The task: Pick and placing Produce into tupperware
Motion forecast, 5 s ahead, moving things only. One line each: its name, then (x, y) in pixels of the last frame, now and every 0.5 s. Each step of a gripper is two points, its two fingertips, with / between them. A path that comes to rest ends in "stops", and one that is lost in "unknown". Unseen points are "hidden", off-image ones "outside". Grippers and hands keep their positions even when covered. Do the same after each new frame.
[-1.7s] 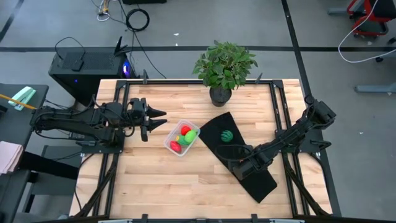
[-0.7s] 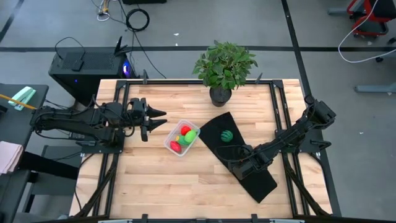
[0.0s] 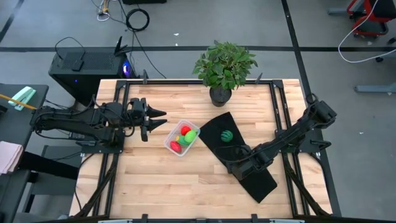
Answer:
orange toy carrot: hidden hidden hidden (189, 135) (178, 139) (177, 140) (178, 142) (176, 144) stops
robot's right gripper: (236, 169)/(242, 169) (217, 155)/(223, 155) (197, 134)/(202, 134) (187, 137)/(192, 137) (176, 143)/(181, 142) (177, 144)/(182, 140) (178, 142)/(183, 139) (177, 144)/(183, 139) (178, 144)/(184, 139) (200, 142)/(207, 136) (226, 151)/(234, 144)

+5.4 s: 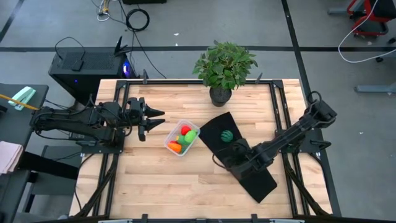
robot's right gripper: (229, 158)/(238, 155) (225, 141)/(235, 139) (221, 139)/(233, 135) (219, 139)/(232, 134) (218, 140)/(230, 135) (216, 136)/(228, 132) (215, 134)/(227, 130) (216, 134)/(226, 131) (216, 134)/(226, 131) (213, 134)/(222, 131) (205, 131)/(214, 127)

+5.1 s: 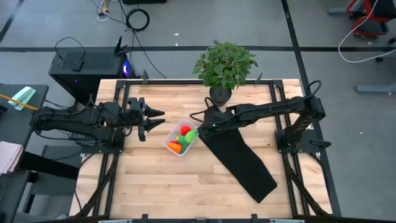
robot's right gripper: (201, 130)/(211, 125) (187, 130)/(196, 126) (182, 132)/(190, 128) (181, 125)/(188, 118) (179, 129)/(186, 121) (179, 132)/(186, 124) (179, 133)/(186, 124) (201, 129)/(201, 128) (227, 131)/(227, 131) (245, 111)/(245, 111) (273, 101)/(273, 101)

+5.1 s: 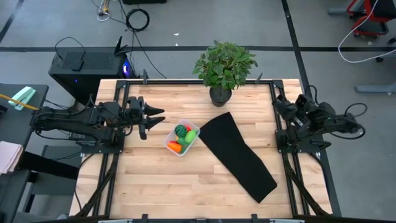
robot's left gripper: (164, 111)/(165, 118) (164, 110)/(165, 117) (163, 107)/(165, 114) (163, 106)/(165, 111) (163, 106)/(165, 111) (153, 98)/(155, 104) (130, 96)/(131, 103) (135, 102)/(135, 110) (148, 116)/(148, 121) (156, 127)/(156, 129) (157, 129)/(157, 129)
robot's right gripper: (273, 103)/(273, 103) (271, 108)/(271, 108) (256, 120)/(256, 120) (251, 121)/(251, 121) (247, 128)/(247, 128) (246, 125)/(246, 125) (246, 123)/(246, 123) stops

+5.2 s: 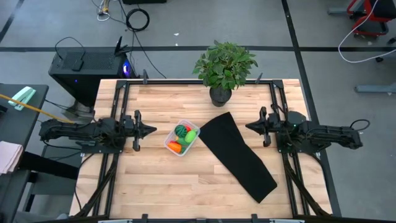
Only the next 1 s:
robot's right gripper: (245, 124)/(245, 124) (245, 132)/(245, 132) (245, 130)/(245, 130)

